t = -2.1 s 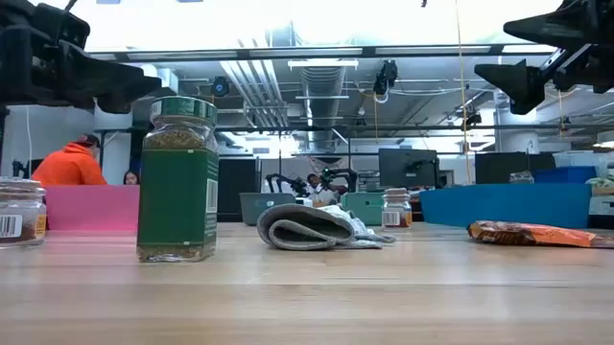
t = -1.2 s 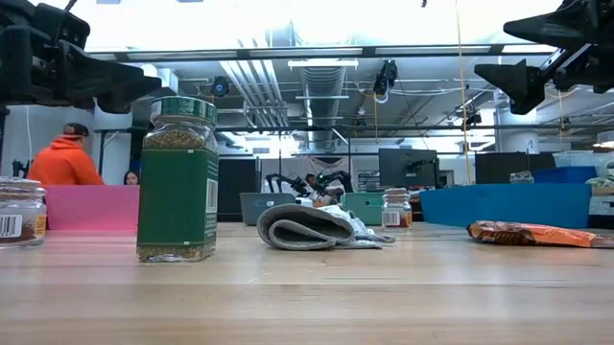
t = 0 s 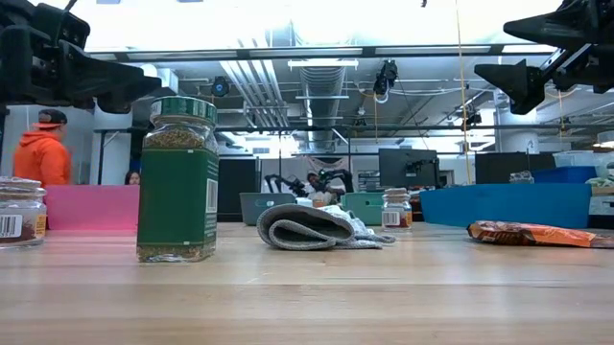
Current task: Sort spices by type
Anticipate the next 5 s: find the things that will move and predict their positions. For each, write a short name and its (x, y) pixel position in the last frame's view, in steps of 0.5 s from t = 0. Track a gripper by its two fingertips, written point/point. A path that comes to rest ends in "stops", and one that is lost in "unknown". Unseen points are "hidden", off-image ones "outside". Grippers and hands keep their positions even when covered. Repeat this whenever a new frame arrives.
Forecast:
robot's left gripper: (159, 84)/(143, 76) (159, 84)/(143, 76) (159, 84)/(143, 76) (159, 84)/(143, 76) (159, 84)/(143, 76) (159, 84)/(143, 76) (157, 41)/(141, 20) outside (166, 32)/(165, 2) (205, 66)/(216, 45) (221, 122)/(231, 116)
robot's right gripper: (502, 43)/(475, 78) (502, 43)/(475, 78) (502, 42)/(475, 78) (502, 42)/(475, 78) (502, 43)/(475, 78) (495, 23)/(473, 62) (470, 4)/(469, 44) (427, 8)/(441, 42) outside/(449, 25) (414, 19)/(435, 35) (401, 44)/(418, 56)

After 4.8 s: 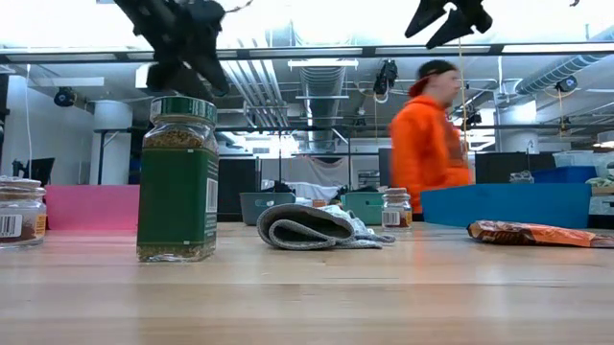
green spice bottle: hidden hidden hidden (207, 190) (207, 190) (207, 190) (207, 190) (207, 190) (207, 190) (208, 183) (209, 149)
robot's left gripper: (217, 110)/(229, 99) (211, 136)/(220, 130) (209, 157)/(214, 156) (213, 167)/(221, 166) (213, 169)/(219, 167) (213, 159)/(221, 155) (209, 154)/(216, 147) (212, 164)/(217, 161) (206, 171)/(212, 169) (212, 173)/(218, 171) (226, 157)/(232, 153)
robot's right gripper: (404, 41)/(422, 51) (402, 47)/(419, 60) (404, 58)/(420, 70) (405, 66)/(422, 77) stops

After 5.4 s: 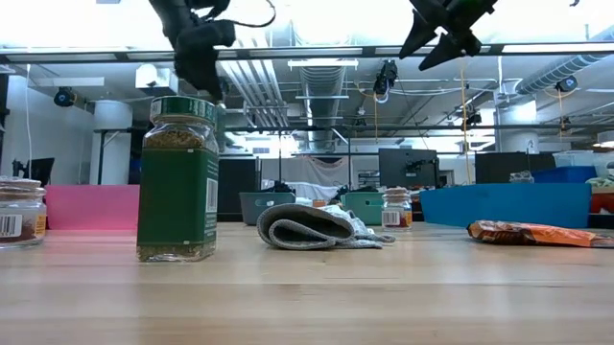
robot's left gripper: (214, 104)/(217, 101) (183, 140)/(186, 139) (187, 149)/(188, 149) (185, 158)/(185, 158) (181, 168)/(182, 168) (180, 178)/(182, 179) (181, 177)/(183, 179) (180, 177)/(182, 179) (180, 176)/(183, 178) (176, 163)/(181, 166) (184, 118)/(195, 112)
robot's right gripper: (398, 60)/(416, 71) (387, 68)/(406, 79) (377, 82)/(395, 92) (371, 76)/(389, 86) (371, 76)/(389, 86) (371, 75)/(389, 86) (371, 75)/(389, 87) (371, 74)/(389, 87) (371, 74)/(390, 87) (369, 66)/(388, 81) (365, 47)/(383, 65)

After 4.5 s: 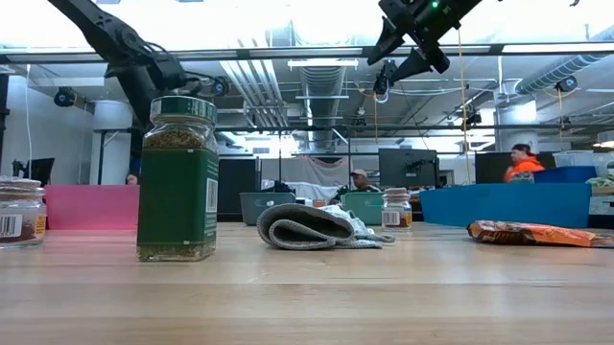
small clear spice jar with brown label: (396, 210) (396, 210) (396, 210) (396, 210) (396, 210) (396, 210) (396, 210) (396, 210) (396, 209) (395, 208) (400, 168)
robot's left gripper: (176, 163)/(181, 166) (184, 118)/(195, 112) (213, 65)/(226, 40) (217, 60)/(229, 28) (213, 54)/(222, 26) (219, 60)/(226, 37) (207, 55)/(216, 35) (198, 32)/(207, 12) (204, 35)/(214, 17) (205, 34)/(215, 16) (207, 32)/(218, 13)
robot's right gripper: (369, 66)/(388, 81) (365, 47)/(383, 65) (365, 47)/(385, 68) (369, 55)/(392, 78) (377, 40)/(404, 73) (389, 102)/(429, 116) (386, 165)/(418, 169) (381, 196)/(414, 198) (388, 200)/(412, 201) (391, 202)/(409, 202) (384, 140)/(400, 144)

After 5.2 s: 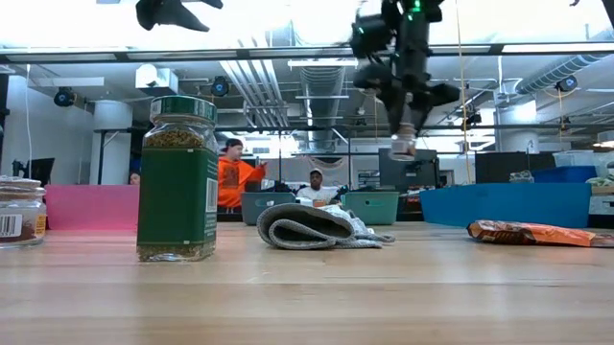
robot's left gripper: (210, 29)/(222, 8) (210, 32)/(225, 6) (212, 37)/(229, 9) (216, 34)/(233, 5) (218, 30)/(235, 1) (212, 29)/outside (204, 34)/(206, 0) (188, 91)/(159, 71) (184, 162)/(155, 155) (204, 186)/(178, 185) (191, 221)/(164, 220)
robot's right gripper: (401, 134)/(415, 137) (448, 159)/(460, 159) (450, 184)/(462, 185) (451, 198)/(464, 199) (447, 198)/(464, 199) (451, 148)/(471, 152) (439, 78)/(456, 89) (424, 62)/(437, 73) (423, 79)/(431, 85) stops

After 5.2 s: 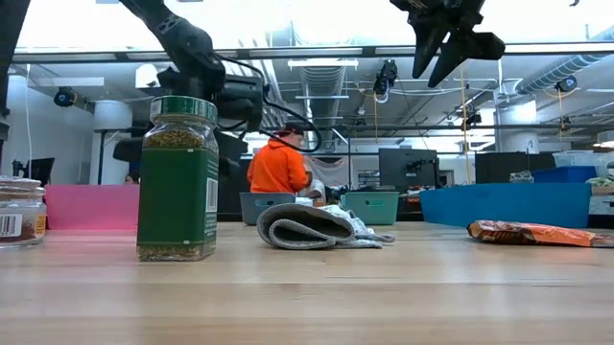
orange seasoning packet: hidden hidden hidden (231, 144) (276, 65) (280, 68) (276, 77) (282, 74) (287, 71) (295, 62) (311, 61)
robot's left gripper: (198, 225)/(172, 225) (194, 238)/(171, 238) (189, 235)/(187, 235) (250, 125)/(250, 124) (288, 62)/(288, 61) (296, 60)/(296, 60) (285, 76)/(285, 76) (287, 75)/(287, 75) (299, 65)/(300, 65) (302, 48)/(306, 45) (302, 23)/(304, 9)
robot's right gripper: (418, 78)/(430, 85) (418, 79)/(430, 86) (418, 79)/(429, 86) (410, 73)/(417, 78) (344, 17)/(351, 37) (331, 43)/(340, 70) (326, 39)/(335, 67) (322, 42)/(332, 70) (301, 58)/(308, 78) (309, 61)/(309, 61) (341, 46)/(341, 46)

